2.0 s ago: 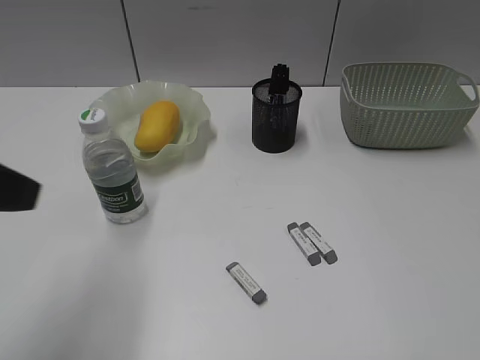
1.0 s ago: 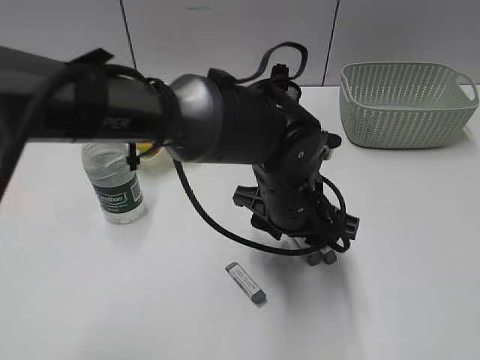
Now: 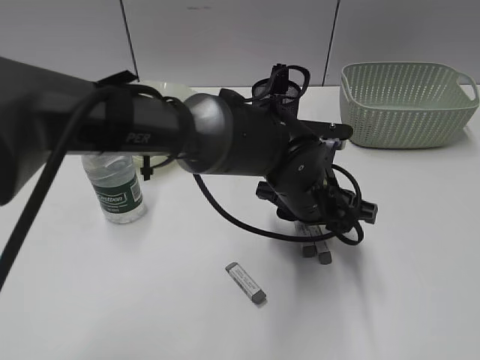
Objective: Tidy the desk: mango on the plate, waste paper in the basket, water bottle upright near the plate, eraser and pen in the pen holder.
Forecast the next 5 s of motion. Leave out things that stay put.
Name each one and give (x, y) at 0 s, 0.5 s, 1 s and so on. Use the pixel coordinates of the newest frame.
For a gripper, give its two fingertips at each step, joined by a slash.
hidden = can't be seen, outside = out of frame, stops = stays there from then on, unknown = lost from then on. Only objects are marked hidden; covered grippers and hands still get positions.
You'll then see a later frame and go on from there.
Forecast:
grey and white eraser: (319, 241) (320, 241) (320, 241) (311, 212) (296, 165) (281, 118) (278, 114) (281, 130) (281, 130) (281, 130) hidden
grey and white eraser: (305, 235) hidden hidden hidden hidden (289, 211) stops
robot's left gripper: (311, 219)/(340, 225) (311, 217)/(339, 222) (311, 225)/(338, 231) (317, 228)/(327, 231) (352, 66)/(363, 69) (275, 48)/(283, 49) (270, 53)/(292, 57) (187, 29)/(200, 32) outside outside outside
robot's right gripper: outside outside outside outside outside outside outside outside outside outside (351, 174)/(373, 162)

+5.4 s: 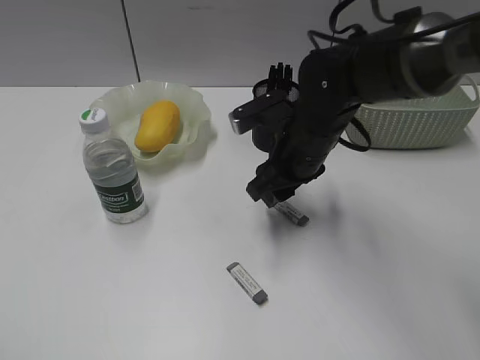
grey and white eraser: (289, 211) (288, 203) (282, 151) (275, 100) (275, 127) stops
grey and white eraser: (246, 283) (246, 283) (246, 283) (246, 283) (246, 283) (246, 283) (246, 283) (246, 283) (245, 284) (245, 277) (267, 125)
robot's left gripper: outside outside outside outside outside outside (6, 213)/(34, 227) (218, 230)/(252, 232) (224, 281)/(255, 268) (235, 270)/(245, 266) (268, 95)/(278, 95)
robot's right gripper: (269, 198)/(288, 185) (278, 213)/(286, 207) (254, 12)/(260, 10) (271, 55)/(288, 52) (324, 64)/(353, 54) outside outside stops

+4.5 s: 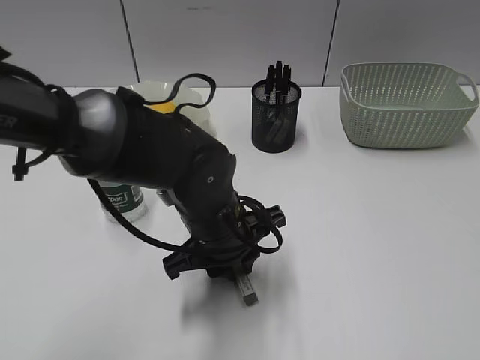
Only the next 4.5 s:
grey and white eraser: (244, 283) (266, 131) (272, 85) (273, 94) (269, 116) (268, 121) stops
robot's left gripper: (235, 272)/(244, 267) (270, 101)/(280, 101) (276, 33)/(284, 35) (283, 58)/(291, 61) (258, 24)/(275, 28) (137, 61)/(151, 66) outside stops

